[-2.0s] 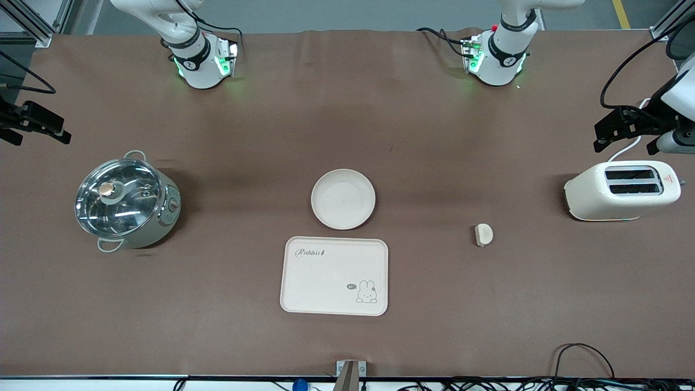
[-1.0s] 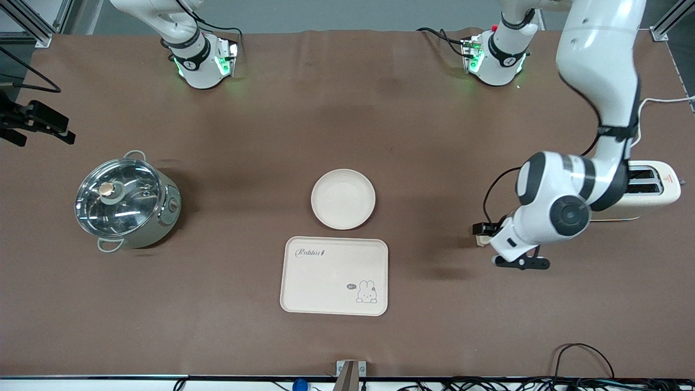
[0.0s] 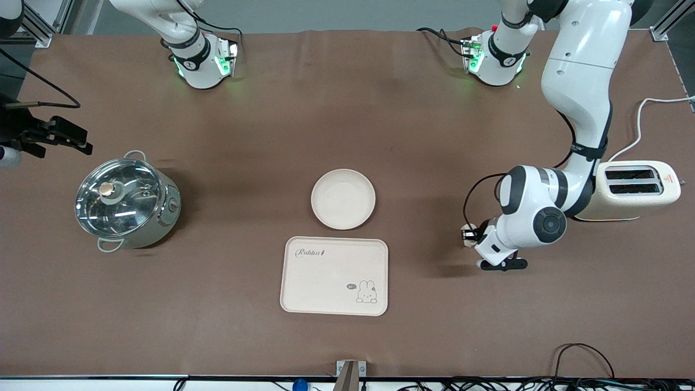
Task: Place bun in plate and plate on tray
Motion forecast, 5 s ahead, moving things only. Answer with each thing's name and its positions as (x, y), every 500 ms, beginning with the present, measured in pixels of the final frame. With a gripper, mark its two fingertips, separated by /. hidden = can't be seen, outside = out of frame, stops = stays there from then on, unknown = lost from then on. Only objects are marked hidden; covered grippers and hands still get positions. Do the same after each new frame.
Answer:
small white bun: (470, 235) (391, 210) (364, 212) (346, 207) stops
round cream plate: (343, 199) (343, 199) (340, 195) (332, 190) stops
robot's left gripper: (467, 236)/(474, 236) (387, 213)/(391, 212) (357, 219)/(363, 216) (339, 210)/(349, 205) (347, 205)/(374, 193) (467, 222)/(504, 218) (555, 183)/(601, 185) (575, 146)/(622, 146) (578, 152)/(625, 152) (605, 155)/(654, 158) (603, 158)/(651, 160)
robot's right gripper: (47, 154)/(90, 151) (46, 157)/(90, 154) (79, 178)/(119, 174) (97, 184)/(135, 179) (99, 184)/(137, 179) (141, 193)/(174, 186) (225, 210)/(253, 202) (274, 203)/(294, 196) (289, 195)/(305, 189) (294, 192)/(306, 188) (296, 192)/(305, 189)

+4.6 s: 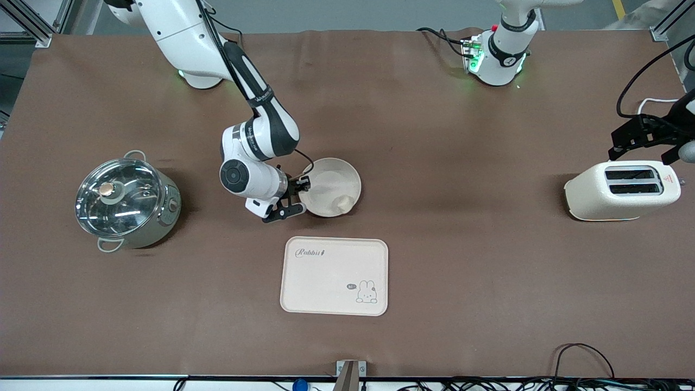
small white bun: (343, 203) (343, 203) (343, 203) (345, 204) (350, 208) (354, 227) (347, 266) (346, 290) (348, 297) stops
round cream plate: (329, 187) (329, 187) (329, 187) (332, 189) (336, 192) (344, 208) (339, 245) (340, 267) (343, 274) stops
robot's left gripper: (612, 157)/(661, 161) (596, 156)/(643, 157) (586, 152)/(633, 154) stops
robot's right gripper: (295, 192)/(306, 188) (296, 193)/(304, 190) (300, 193)/(302, 192) (301, 193)/(303, 193) (306, 195)/(307, 195) (313, 207)/(314, 207) (307, 242)/(308, 241) (312, 262)/(313, 262) (314, 266)/(315, 266) (307, 269)/(312, 270) (282, 271)/(305, 273)

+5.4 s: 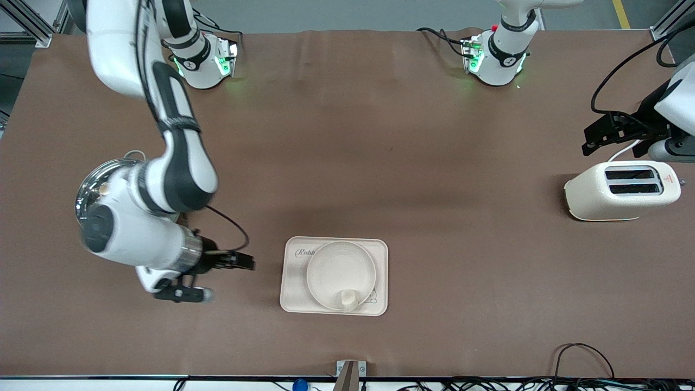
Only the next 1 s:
robot's right gripper: (221, 265)/(252, 266) (117, 233)/(153, 233) (75, 202)/(115, 201)

